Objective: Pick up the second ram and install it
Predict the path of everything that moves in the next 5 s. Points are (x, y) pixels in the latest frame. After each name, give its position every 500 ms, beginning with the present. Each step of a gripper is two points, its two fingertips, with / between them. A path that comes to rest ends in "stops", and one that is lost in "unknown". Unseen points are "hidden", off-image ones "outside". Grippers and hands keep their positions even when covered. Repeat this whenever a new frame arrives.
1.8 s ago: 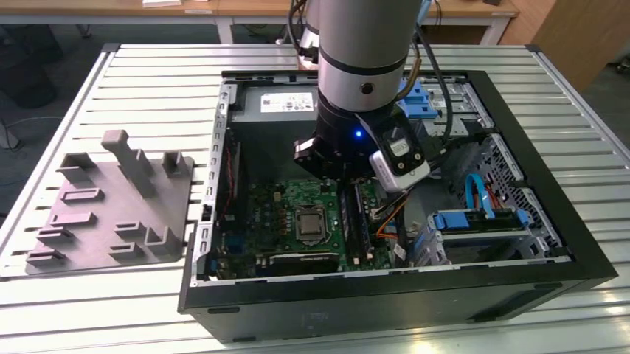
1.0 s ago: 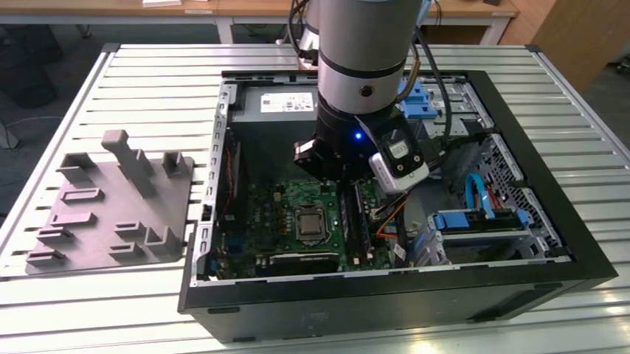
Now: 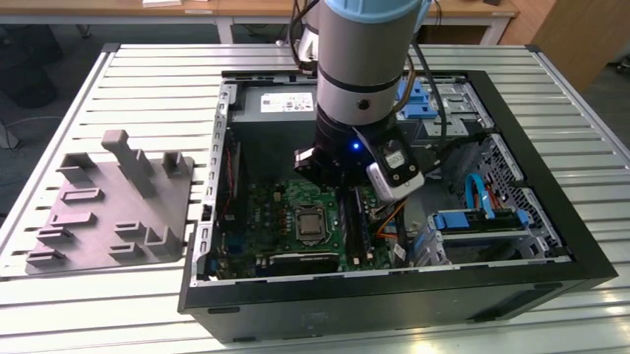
black RAM stick: (343, 202) (343, 205) (345, 207) (347, 208) (348, 210) (348, 211) (351, 213) (354, 215) stops
gripper: (345, 199)/(342, 199) (345, 202)/(342, 202) (346, 203)/(344, 203) (347, 204)/(345, 204) (348, 205)/(345, 205) (349, 206)/(346, 206) (351, 207)/(348, 207) (353, 208)/(351, 208) stops

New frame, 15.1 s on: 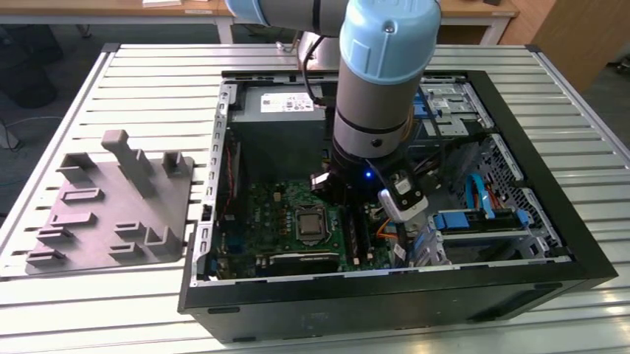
gripper: (355, 215)/(352, 216) (355, 216)/(352, 216) (355, 216)/(352, 216) (357, 216)/(350, 217) (358, 211)/(351, 211) (358, 203)/(354, 204) (357, 199)/(357, 199) stops

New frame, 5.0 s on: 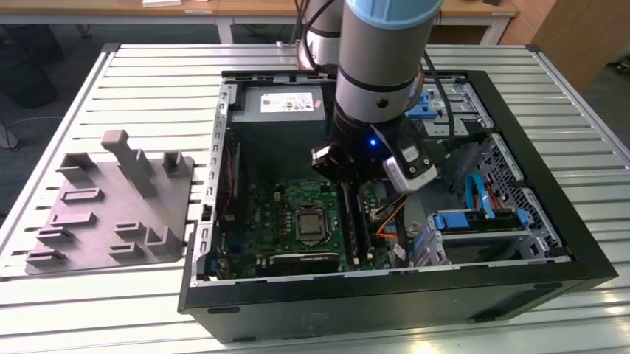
gripper: (356, 197)/(355, 197) (353, 190)/(353, 190) (351, 188)/(351, 188) (351, 189)/(350, 189) (350, 190)/(350, 190) (350, 191)/(350, 191) (350, 190)/(350, 190) (351, 186)/(351, 186) (353, 195)/(353, 195) (355, 206)/(355, 206) (357, 219)/(357, 219)

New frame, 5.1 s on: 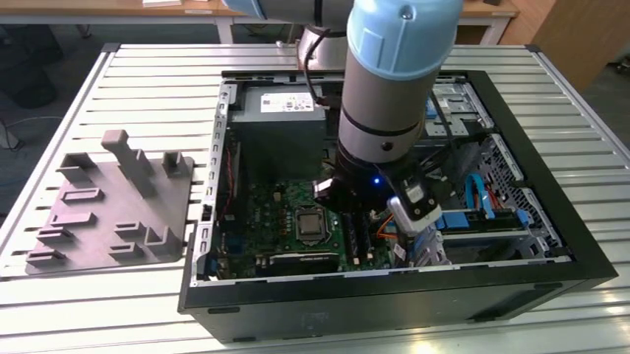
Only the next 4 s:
gripper: (358, 221)/(358, 221) (359, 231)/(359, 231) (359, 236)/(359, 236) (359, 240)/(359, 240) (359, 241)/(359, 241) (360, 238)/(360, 238) (359, 229)/(358, 229) (356, 216)/(356, 216) (357, 209)/(357, 209)

